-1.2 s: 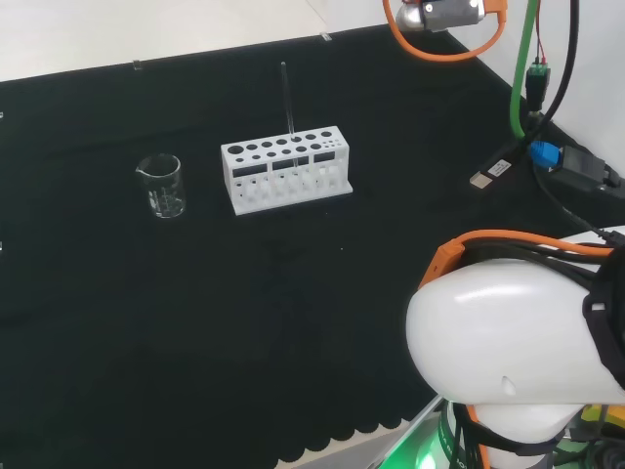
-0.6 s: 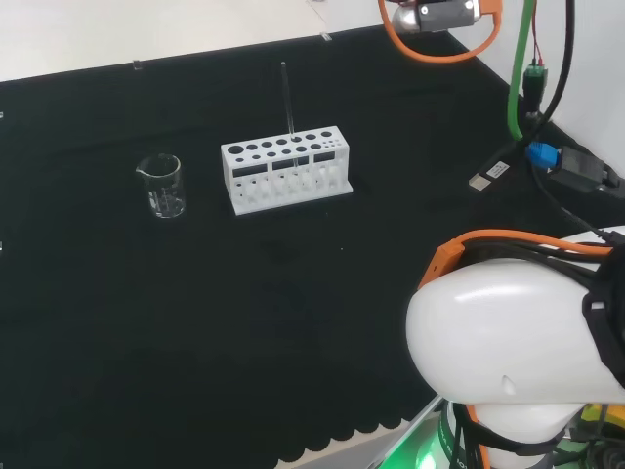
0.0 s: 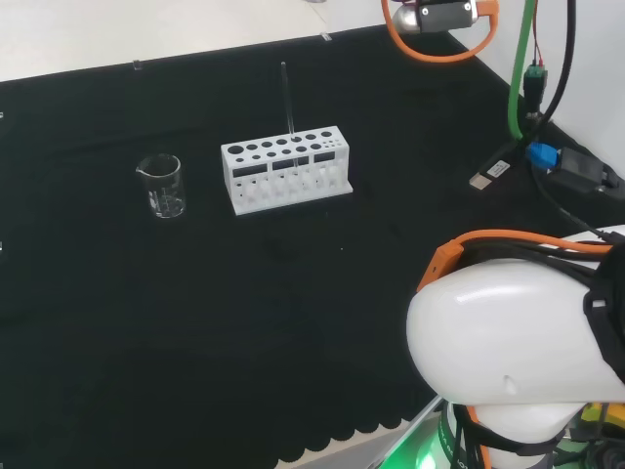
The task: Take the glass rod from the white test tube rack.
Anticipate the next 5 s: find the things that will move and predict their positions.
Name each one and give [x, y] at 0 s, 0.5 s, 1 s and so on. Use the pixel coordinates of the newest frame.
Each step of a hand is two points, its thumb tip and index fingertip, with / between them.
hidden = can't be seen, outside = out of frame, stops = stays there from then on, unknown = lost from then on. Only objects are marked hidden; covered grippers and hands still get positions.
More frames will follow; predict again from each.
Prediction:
robot hand: outside outside [299, 2]/[314, 0] outside outside outside [270, 13]/[286, 1] [269, 29]/[282, 10] [270, 53]/[279, 25] [273, 66]/[282, 43] [272, 78]/[280, 57]

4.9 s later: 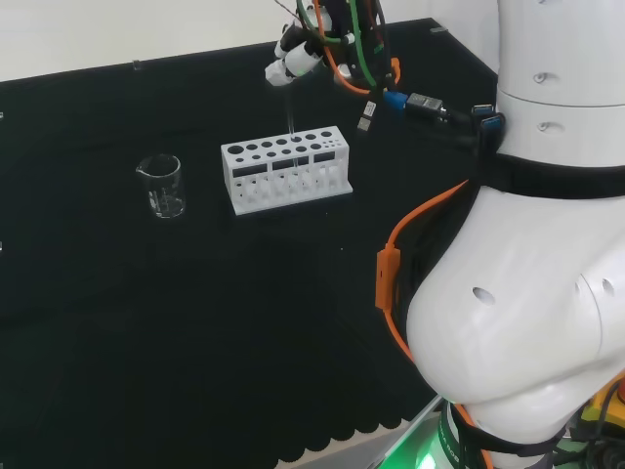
clear glass rod: [290, 124] [290, 124] [290, 124] [290, 124] [290, 124] [290, 124] [291, 124] [292, 121] [293, 112] [293, 101] [292, 93]
robot hand: [272, 76]/[280, 55] [268, 86]/[277, 66] [275, 95]/[280, 78] [280, 97]/[280, 81] [279, 95]/[278, 81] [284, 92]/[282, 82] [284, 89]/[281, 82] [285, 86]/[282, 79] [288, 77]/[285, 70] [290, 66]/[287, 60] [290, 58]/[287, 52]

